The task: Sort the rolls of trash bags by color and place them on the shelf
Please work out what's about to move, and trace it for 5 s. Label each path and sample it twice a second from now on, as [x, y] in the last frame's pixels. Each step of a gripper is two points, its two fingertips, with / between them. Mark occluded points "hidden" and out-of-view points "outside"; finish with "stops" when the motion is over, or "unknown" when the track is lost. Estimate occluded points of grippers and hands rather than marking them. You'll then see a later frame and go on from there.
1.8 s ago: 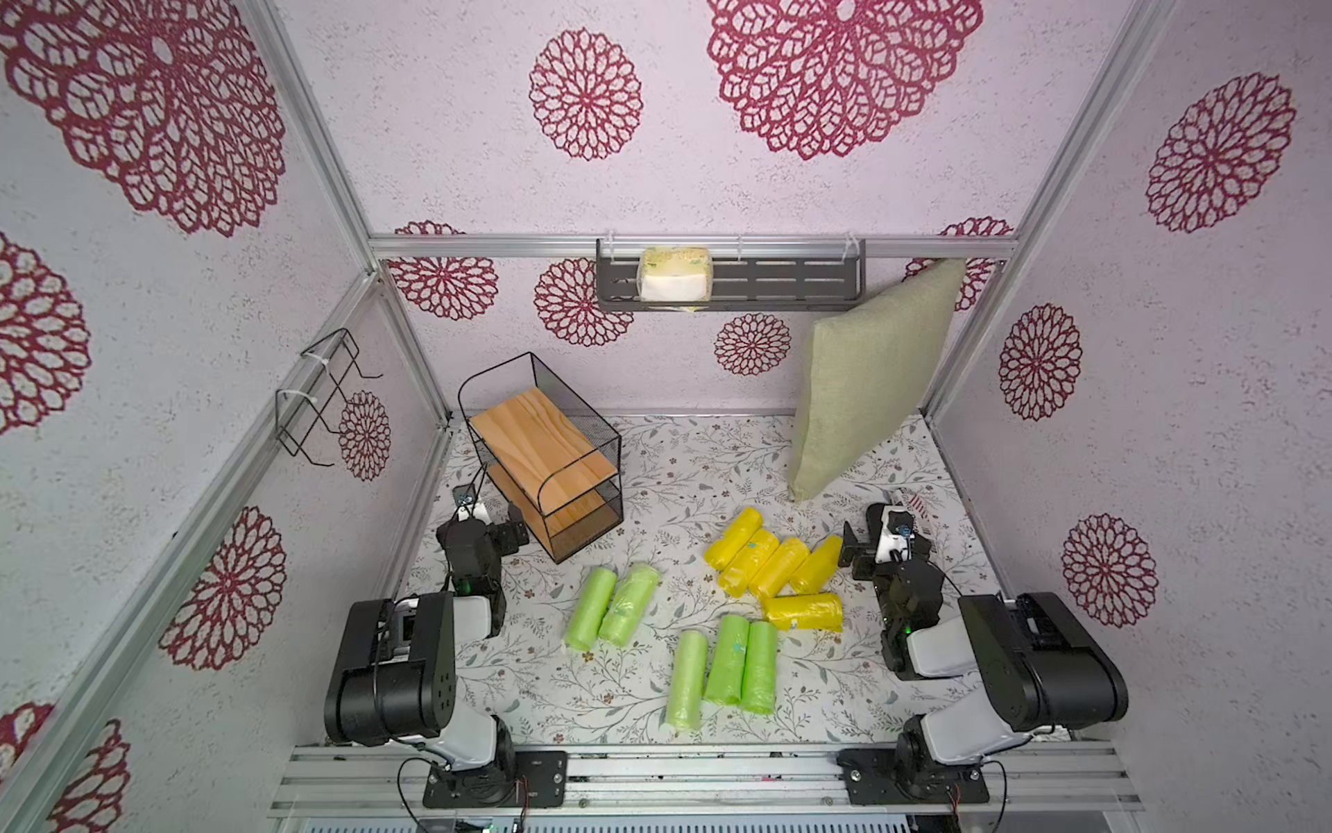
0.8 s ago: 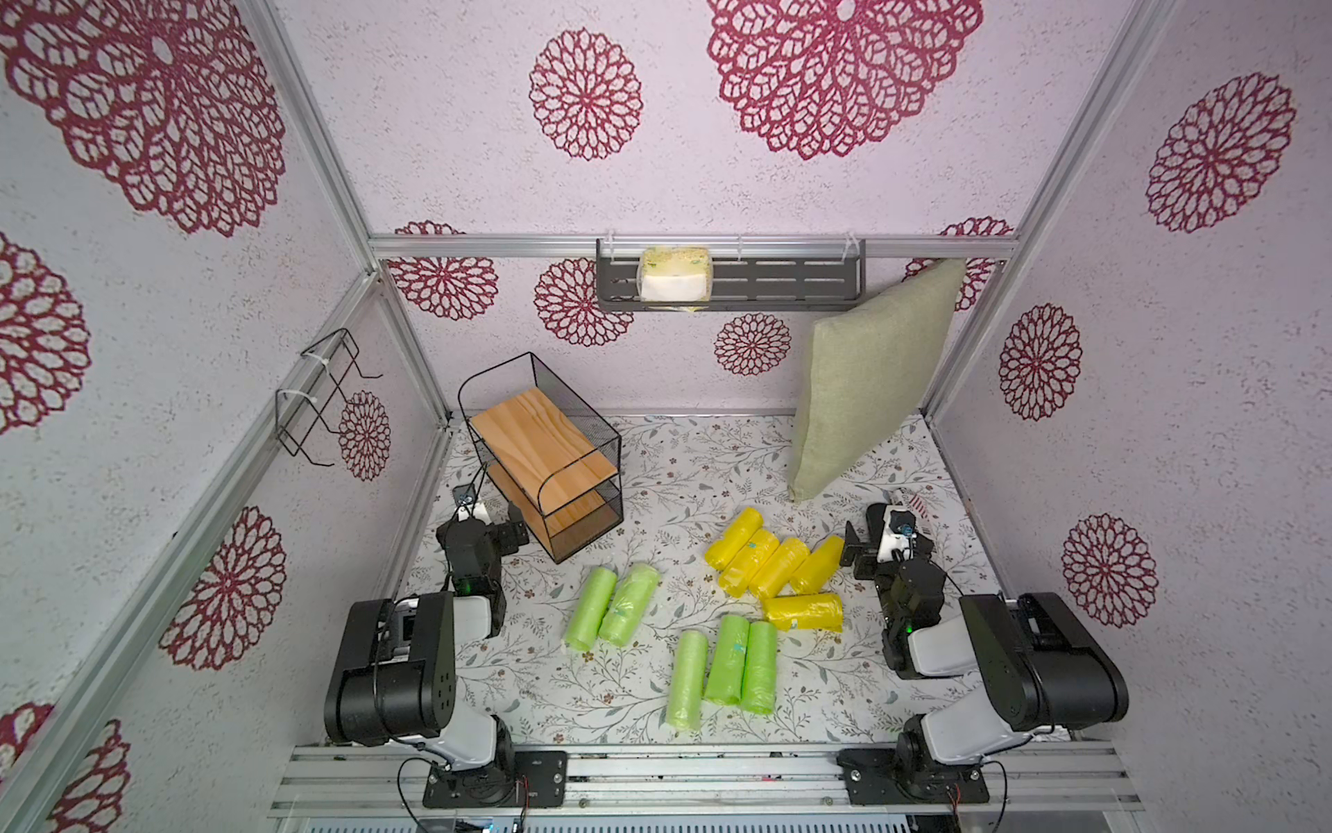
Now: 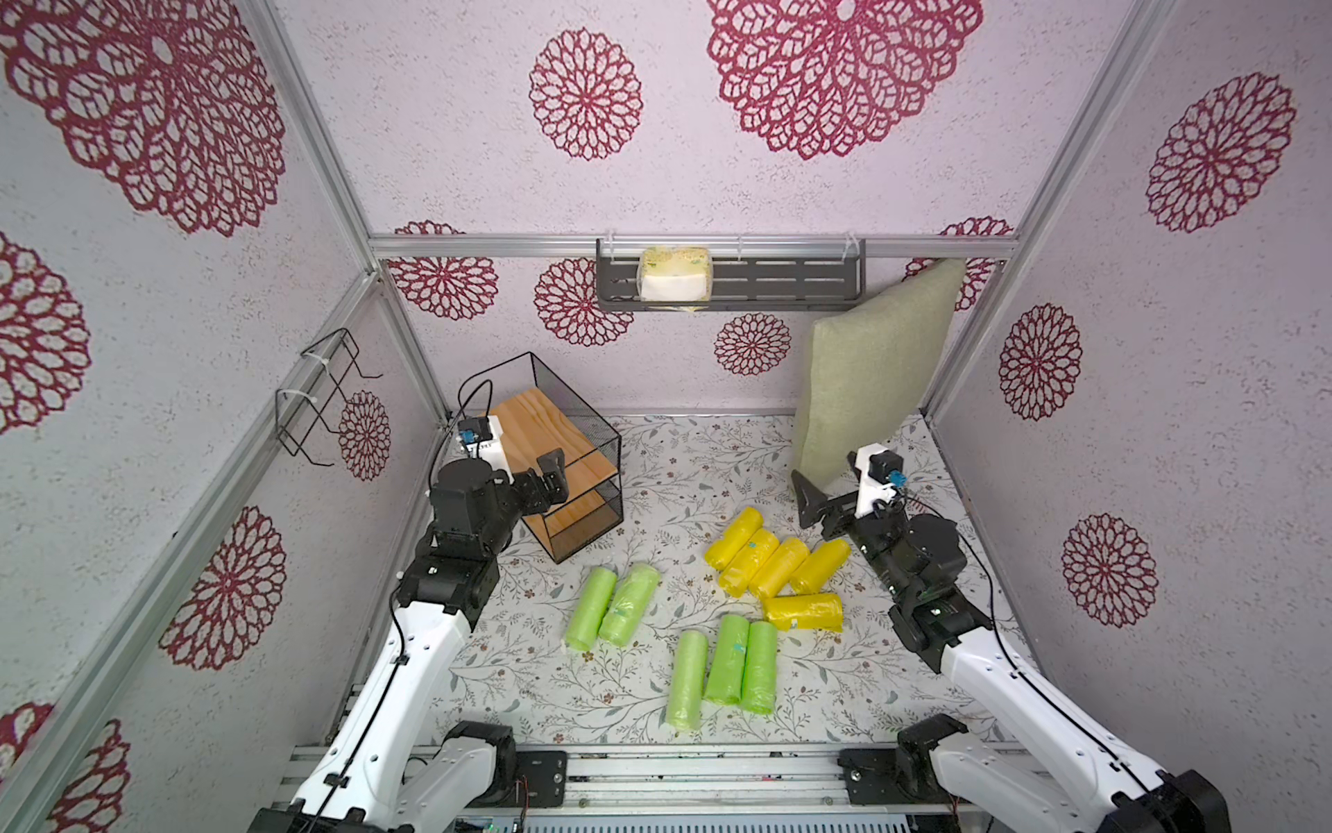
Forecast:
wire shelf with wooden boards: [545, 458] [547, 458] [579, 443] [590, 439] [589, 434] [599, 427] stops
green trash bag roll: [591, 608] [591, 608] [591, 608] [591, 608] [591, 608] [591, 608] [591, 608] [593, 607] [594, 594] [591, 575] hidden
robot's left gripper: [506, 464]/[560, 453] [547, 492]/[590, 484] [651, 422]/[688, 421] [572, 425]/[616, 419] [556, 498]/[599, 486] [570, 569]/[614, 563] [561, 619]/[603, 611] [571, 619]/[604, 614] [585, 600]/[608, 598] [579, 530]/[603, 531] [545, 436]/[570, 438]
robot's right gripper: [794, 472]/[849, 454] [765, 497]/[812, 477] [750, 504]/[793, 487] [661, 501]/[698, 477] [645, 459]/[672, 444] [689, 459]/[724, 444] [698, 527]/[732, 506] [695, 538]/[729, 520] [696, 540]/[730, 523] [703, 531]/[739, 514] [706, 521]/[743, 501]

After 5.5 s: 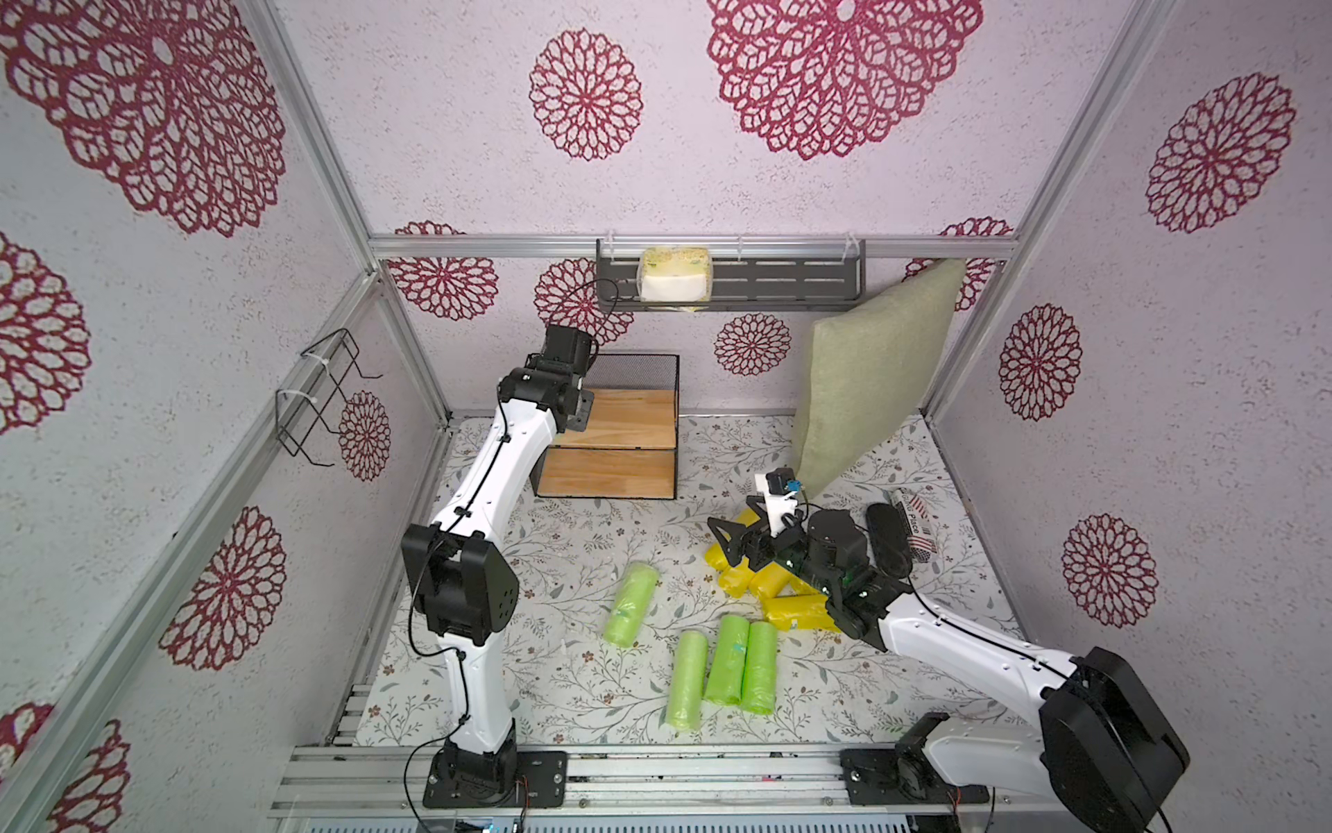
green trash bag roll: [629, 604] [629, 604] [629, 604] [629, 604] [629, 604] [632, 604] [635, 604] hidden hidden hidden [580, 416]
robot's left gripper: [543, 403]/[567, 409] [534, 409]/[557, 419] [527, 416]/[555, 429] [523, 398]/[561, 412] [571, 449]/[614, 456] [611, 593]/[653, 601] [628, 600]/[651, 605] [613, 505]/[638, 514] [562, 405]/[590, 414] stops
robot's right gripper: [709, 521]/[747, 500] [709, 524]/[747, 504] [709, 532]/[747, 512] [709, 532]/[746, 513] [708, 538]/[746, 519] [724, 543]/[762, 528] [728, 553]/[767, 539] [728, 548]/[766, 532] [728, 541]/[767, 523] stops

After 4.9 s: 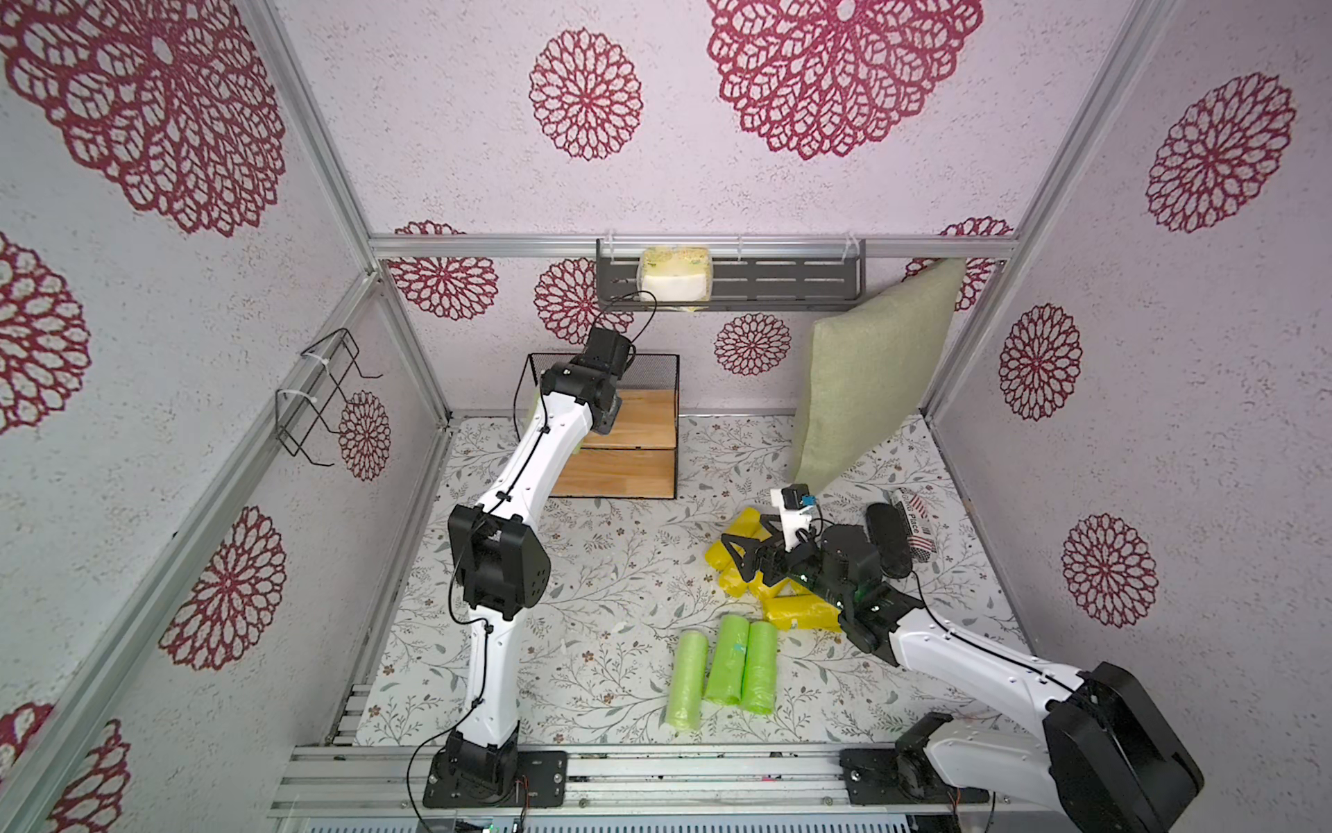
green trash bag roll: [687, 681] [687, 681] [687, 681] [687, 681] [687, 681] [687, 681] [679, 670] [657, 636] [637, 602] [639, 602] [629, 546]
robot's left gripper: [566, 404]/[592, 415] [564, 399]/[590, 410] [566, 393]/[599, 404] [588, 421]/[627, 426] [643, 590]/[680, 599] [671, 652]/[710, 665] [677, 649]/[705, 659] [632, 577]/[659, 586] [611, 586]/[655, 598] [629, 595]/[658, 601] [621, 549]/[646, 556]
robot's right gripper: [722, 538]/[759, 519] [724, 545]/[761, 527] [724, 546]/[762, 529] [723, 560]/[761, 543] [749, 555]/[791, 543] [752, 557]/[793, 546] [757, 566]/[798, 555] [754, 564]/[795, 553] [750, 558]/[790, 548] stops

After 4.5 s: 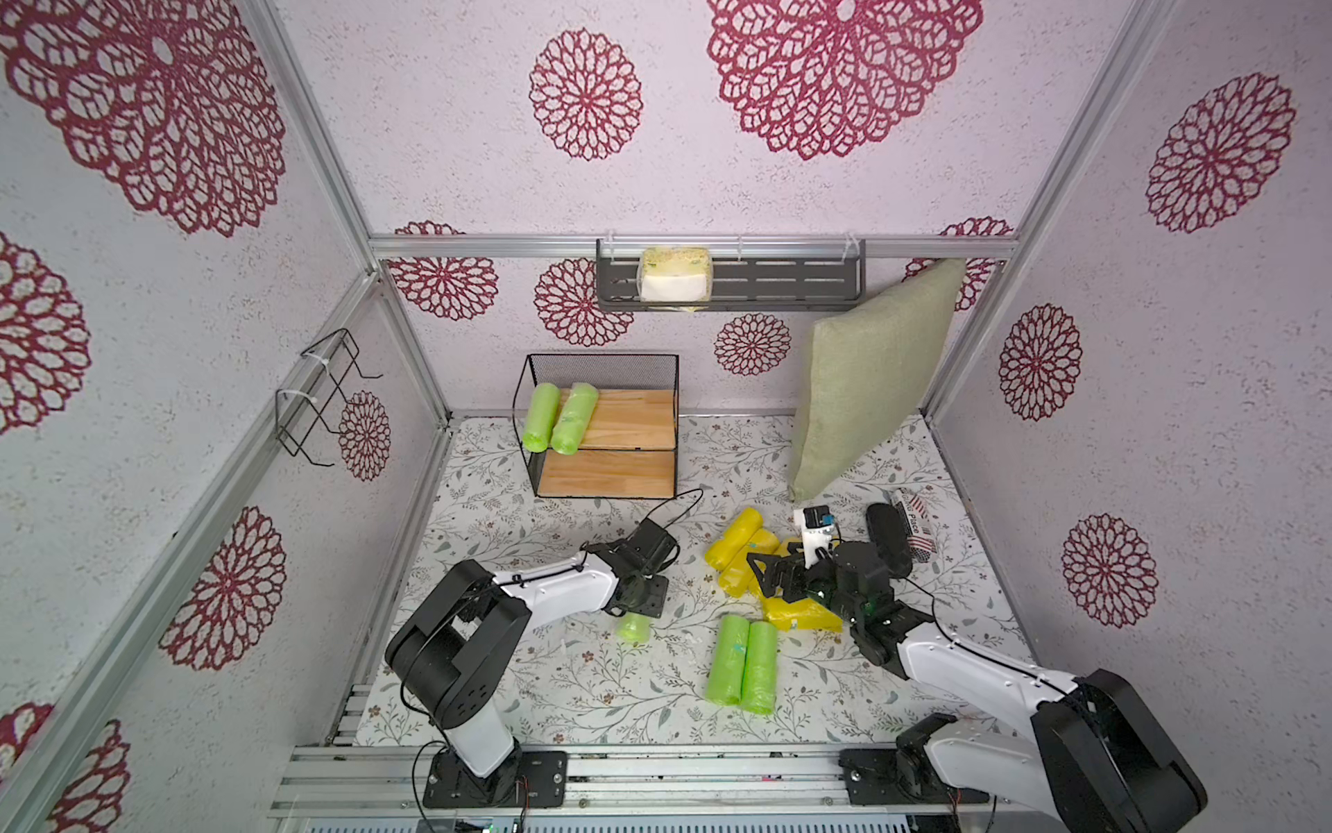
green trash bag roll: [639, 602] [629, 546] hidden hidden hidden [604, 416] stops
green trash bag roll: [728, 658] [728, 658] [728, 658] [728, 658] [728, 658] [728, 658] [728, 658] [728, 658] [728, 658] [728, 658] [686, 617]
robot's left gripper: [629, 595]/[658, 601] [621, 549]/[646, 556] [581, 412]/[610, 418] [593, 402]/[619, 410] [587, 396]/[614, 405] [587, 391]/[616, 402] [591, 390]/[626, 399] [656, 472]/[694, 481] [697, 599]/[734, 609] [717, 646]/[747, 655] [683, 614]/[706, 622]
robot's right gripper: [747, 557]/[787, 547] [743, 555]/[782, 542] [737, 542]/[776, 528] [698, 541]/[737, 515] [669, 515]/[711, 485] [674, 515]/[717, 487] [688, 540]/[731, 514] [729, 578]/[769, 557] [778, 563]/[822, 560] stops

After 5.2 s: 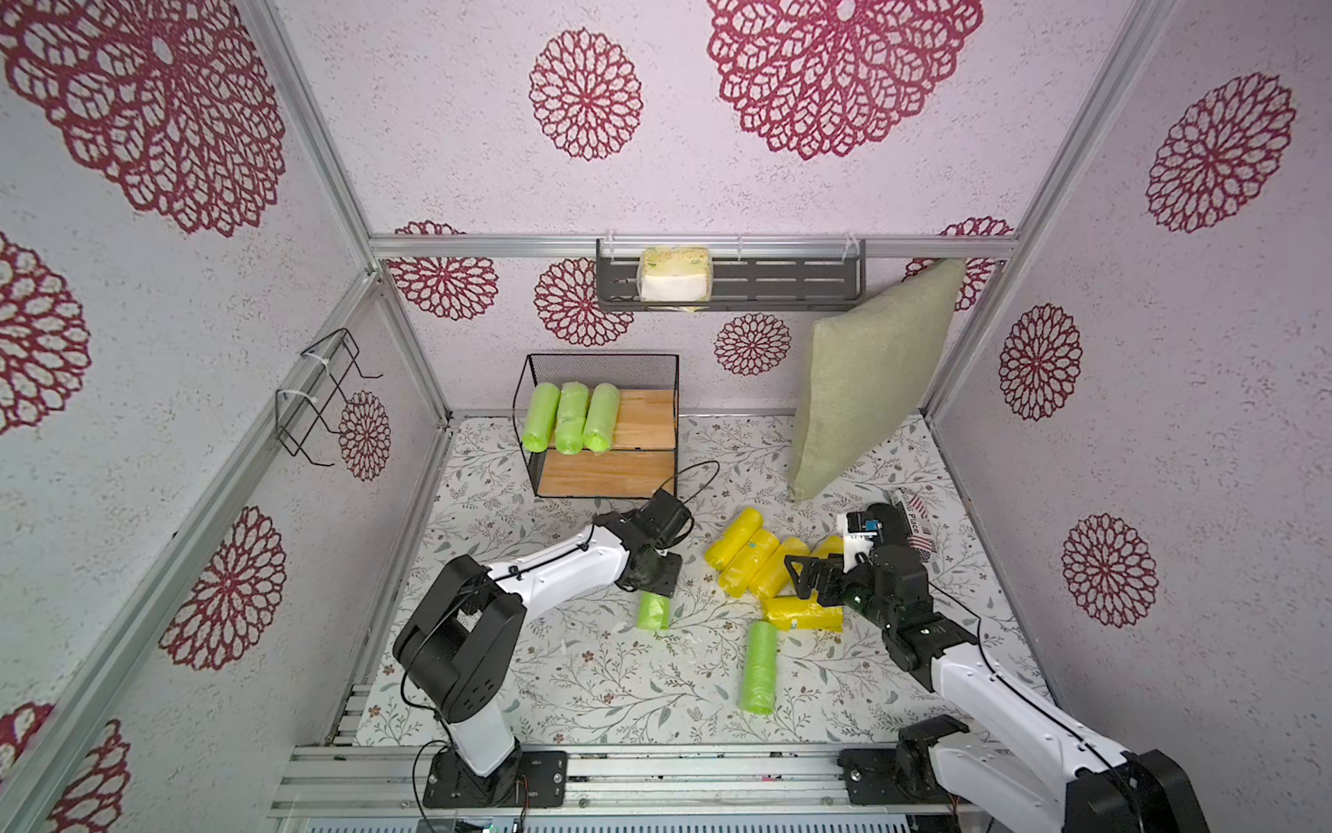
green trash bag roll: [658, 589] [658, 589] [652, 583] [636, 531] [614, 439] [629, 422] stops
robot's left gripper: [648, 579]/[673, 585] [638, 577]/[675, 587] [649, 580]/[672, 585] [633, 529]/[656, 536] [597, 422]/[622, 426] [620, 395]/[642, 399] [625, 400]/[648, 406] [617, 400]/[647, 409] [614, 394]/[648, 403] [611, 393]/[652, 399] [649, 454]/[690, 463]
robot's right gripper: [786, 560]/[828, 558] [782, 558]/[822, 557] [768, 559]/[806, 554] [728, 589]/[758, 559] [719, 587]/[749, 554] [708, 581]/[738, 545] [712, 575]/[745, 541] [716, 579]/[751, 547] [716, 578]/[753, 548] [727, 585]/[766, 565] [741, 615]/[778, 609]

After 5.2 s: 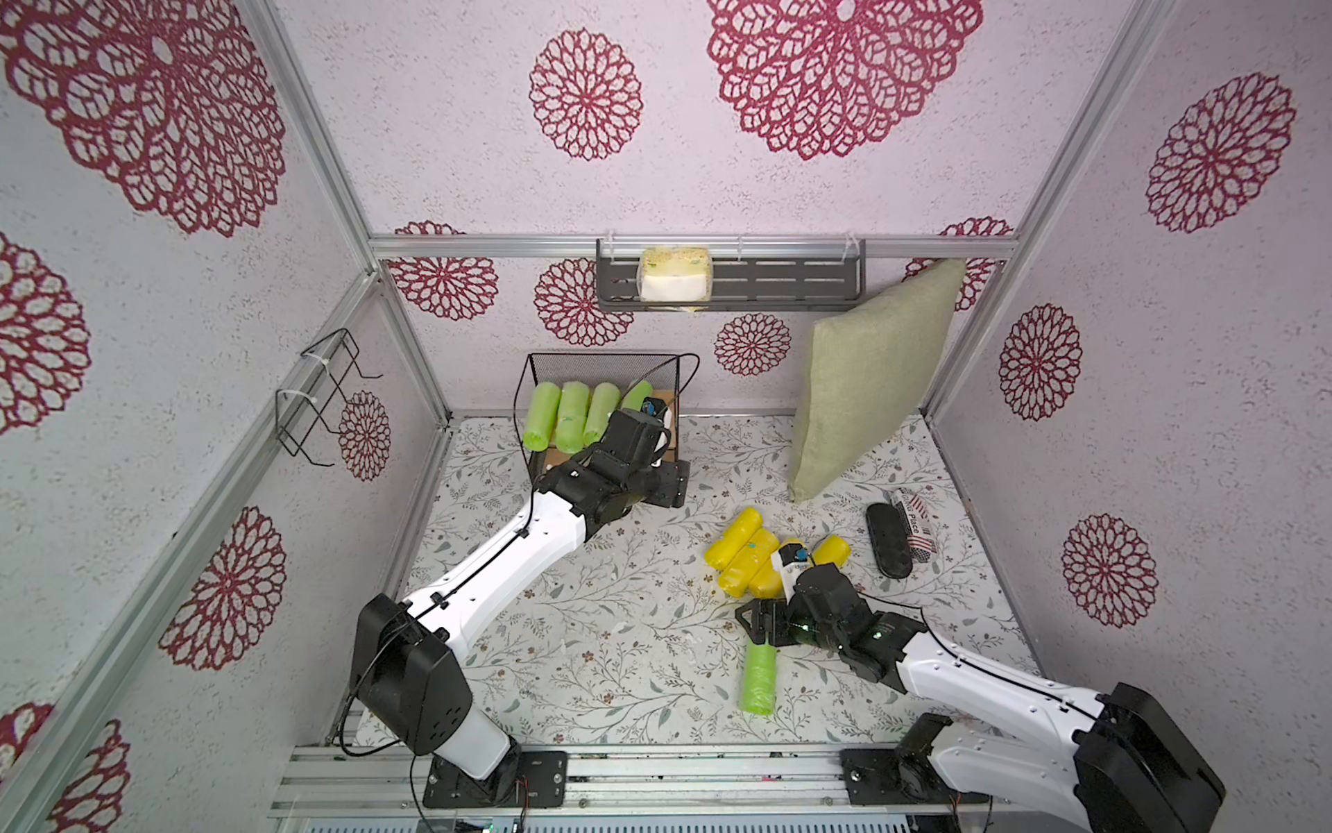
green trash bag roll: [760, 666] [760, 666] [760, 666] [722, 606] [726, 523] [739, 489] [737, 483] [696, 465] [681, 444] [667, 424] [658, 412]
robot's left gripper: [646, 467]/[687, 475] [643, 479]/[684, 486] [643, 485]/[683, 493] [641, 495]/[682, 498] [677, 499]/[706, 493] [707, 496]/[726, 495] [722, 496]/[730, 496] [665, 464]/[677, 462] [632, 419]/[648, 416] [639, 415]/[655, 412] [645, 417]/[662, 415]
robot's right gripper: [735, 616]/[771, 613] [747, 636]/[784, 637] [739, 641]/[766, 646] [714, 575]/[729, 579] [734, 489]/[743, 494] [749, 456]/[751, 463] [753, 450]/[753, 458] [786, 449]/[795, 461] [787, 468]/[806, 480] [796, 472]/[815, 484] [798, 474]/[816, 487]

